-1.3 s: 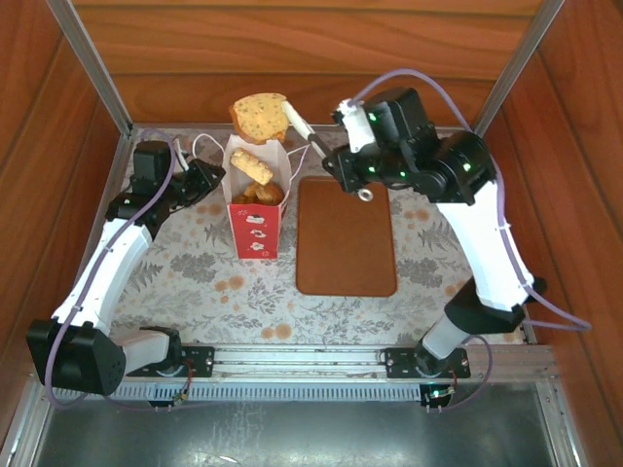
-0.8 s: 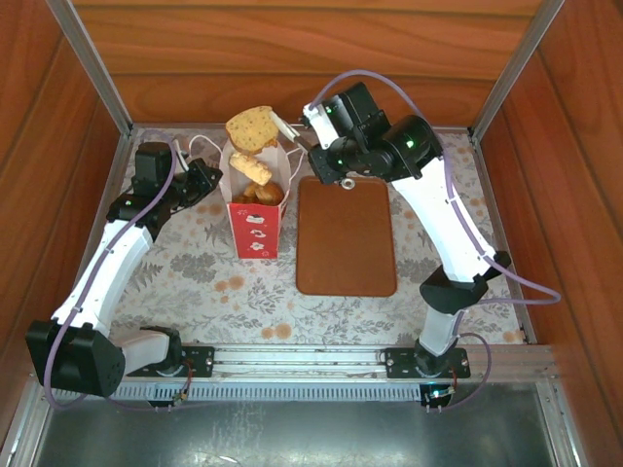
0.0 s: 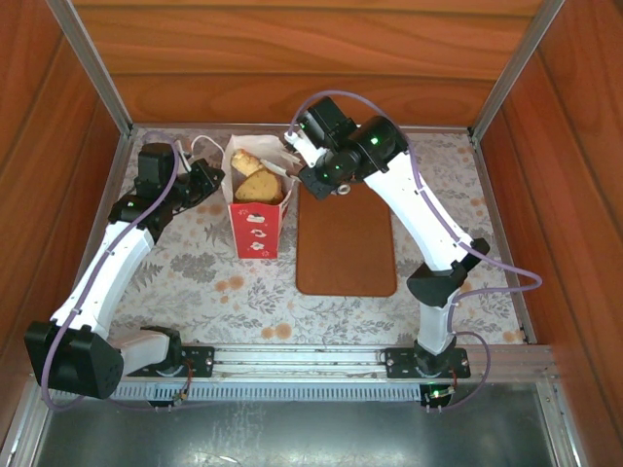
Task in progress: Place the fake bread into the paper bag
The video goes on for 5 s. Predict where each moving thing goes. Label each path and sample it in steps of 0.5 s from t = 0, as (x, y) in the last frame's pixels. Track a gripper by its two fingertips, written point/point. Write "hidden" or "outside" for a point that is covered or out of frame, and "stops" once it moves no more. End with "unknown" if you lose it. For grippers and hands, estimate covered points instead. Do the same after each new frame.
metal tongs with white tips: (303, 173) (326, 189) (350, 206) (372, 223) (369, 248) (366, 271) (365, 277) stops
robot's left gripper: (223, 173)/(224, 172) (220, 176)/(229, 169) (196, 169)/(218, 159) (171, 191)/(198, 183) (151, 203)/(180, 192) (143, 204)/(172, 192) (142, 205)/(172, 192) (142, 205)/(173, 192) (133, 210)/(165, 193) (123, 228)/(157, 208) (127, 237)/(162, 219)
robot's right gripper: (308, 185)/(321, 174) (315, 175)/(329, 165) (361, 180)/(377, 174) (374, 238)/(388, 235) (364, 263)/(378, 262) (361, 291)/(376, 290) (353, 292)/(379, 293) (354, 283)/(390, 285) (383, 234)/(421, 239) (418, 227)/(454, 238) (407, 212)/(442, 220)

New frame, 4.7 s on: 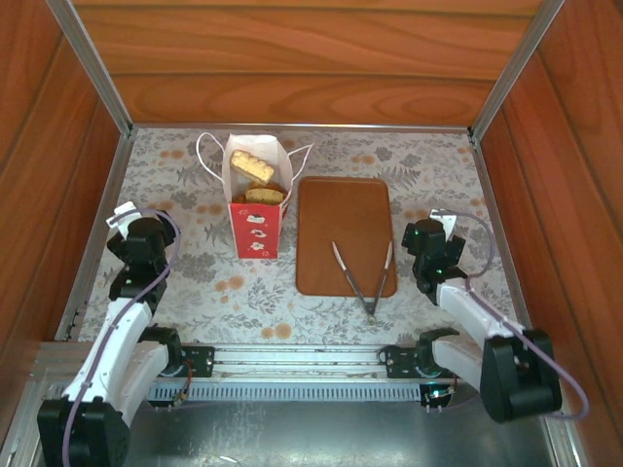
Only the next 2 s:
robot's left gripper: (122, 231)/(157, 212) (131, 236)/(166, 220) (146, 217)/(182, 208) (152, 211)/(186, 206) (152, 211)/(186, 205)
robot's right gripper: (419, 226)/(453, 237) (400, 209)/(435, 213) (407, 202)/(439, 208) stops

